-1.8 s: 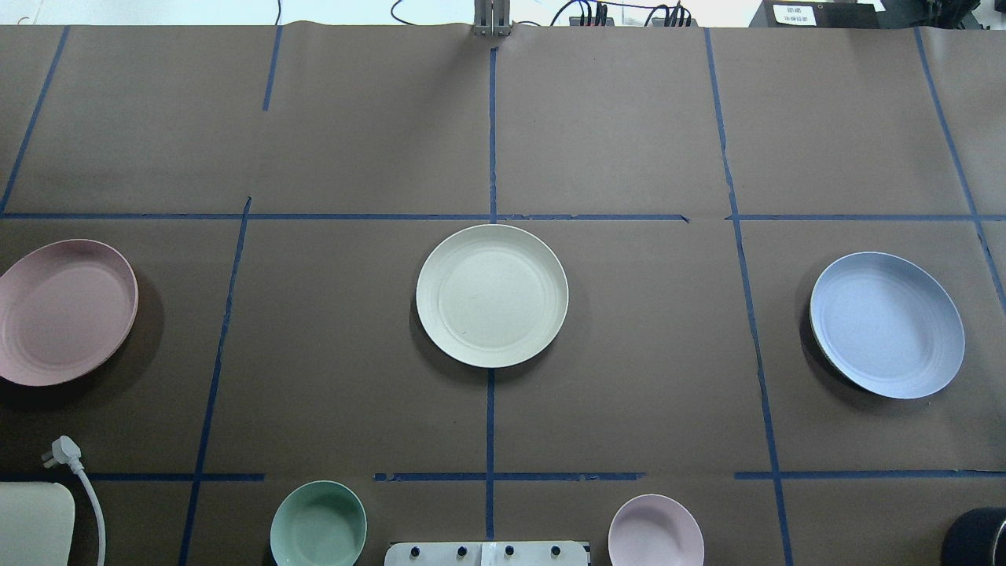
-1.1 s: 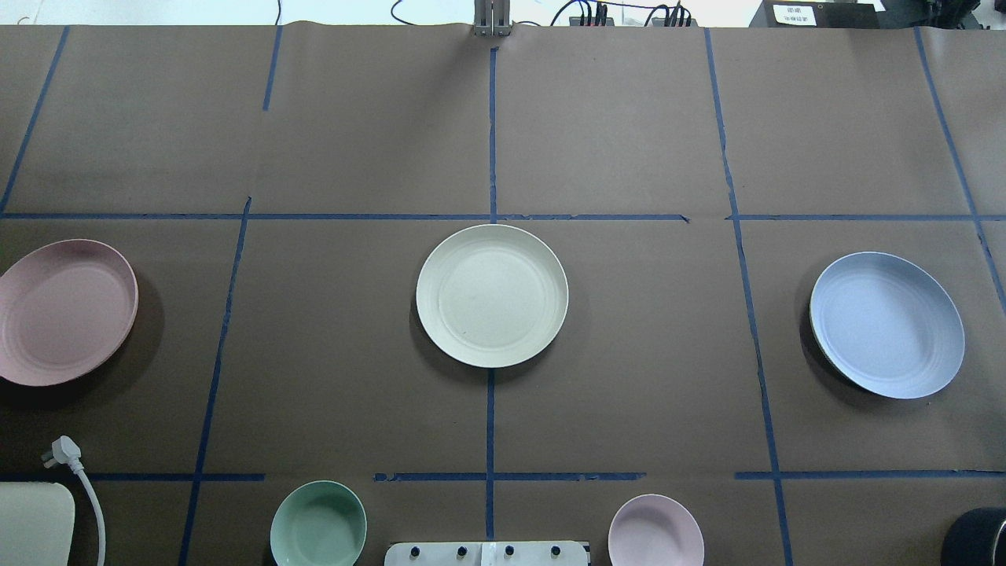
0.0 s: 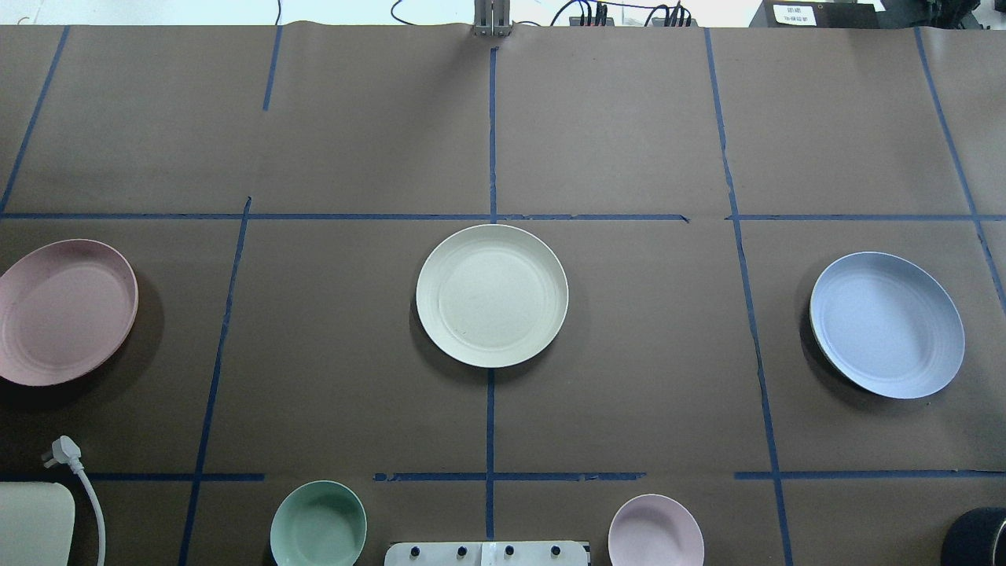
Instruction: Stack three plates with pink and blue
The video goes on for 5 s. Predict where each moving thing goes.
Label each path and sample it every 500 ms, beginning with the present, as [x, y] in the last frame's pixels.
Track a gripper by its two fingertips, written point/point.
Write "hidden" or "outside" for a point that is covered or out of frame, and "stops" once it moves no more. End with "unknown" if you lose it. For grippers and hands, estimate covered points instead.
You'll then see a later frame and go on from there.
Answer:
pink plate: [63, 311] [63, 311] [62, 312] [61, 314] [119, 285] [238, 256] [428, 258] [484, 287] [495, 294] stops
robot's left gripper: outside outside outside/[1, 315] outside [47, 295]/[50, 294] [218, 257]/[220, 256] [364, 276]/[367, 276] [413, 301]/[416, 300] [370, 304]/[415, 291] [165, 258]/[223, 260] outside

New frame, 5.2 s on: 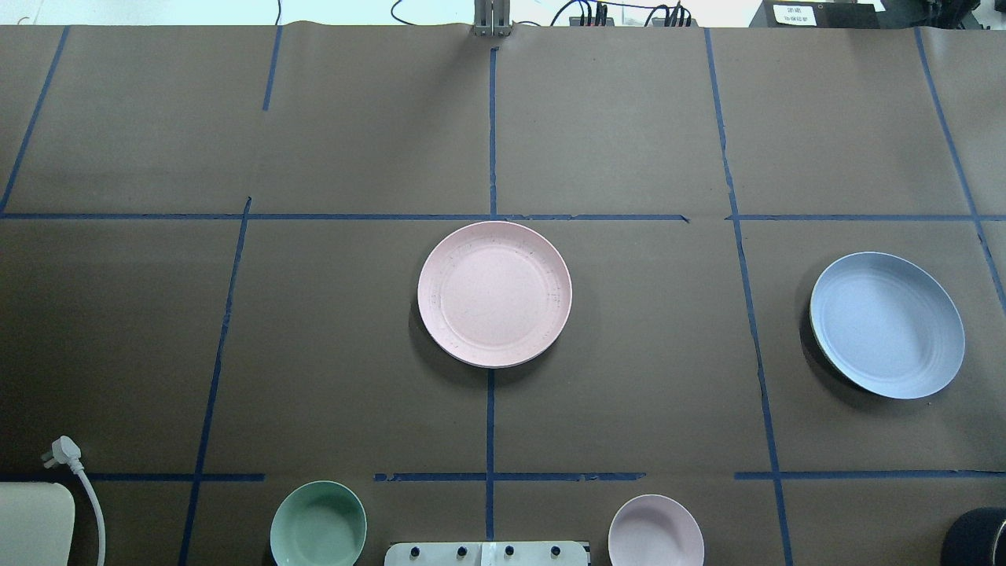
blue plate: [886, 324] [886, 324] [886, 324] [886, 324] [849, 302] [793, 268] [686, 240] [553, 266] [508, 290] [496, 294] [494, 291]
robot's right gripper: outside outside [943, 295]/[993, 295] [916, 314]/[959, 315] [928, 319]/[931, 319] [888, 296]/[890, 296] [752, 247]/[754, 248] [629, 275]/[632, 276] [575, 304]/[578, 305] [567, 302]/[570, 303] [564, 295]/[577, 299]

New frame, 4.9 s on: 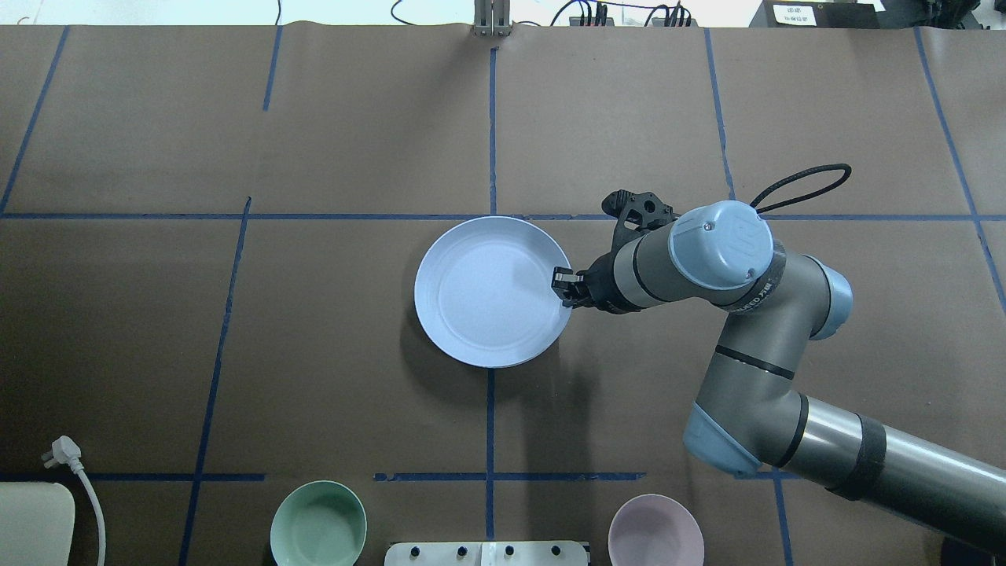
robot's right gripper: [564, 299]/[570, 300] [581, 264]/[621, 275] [742, 184]/[799, 184] outside outside outside stops

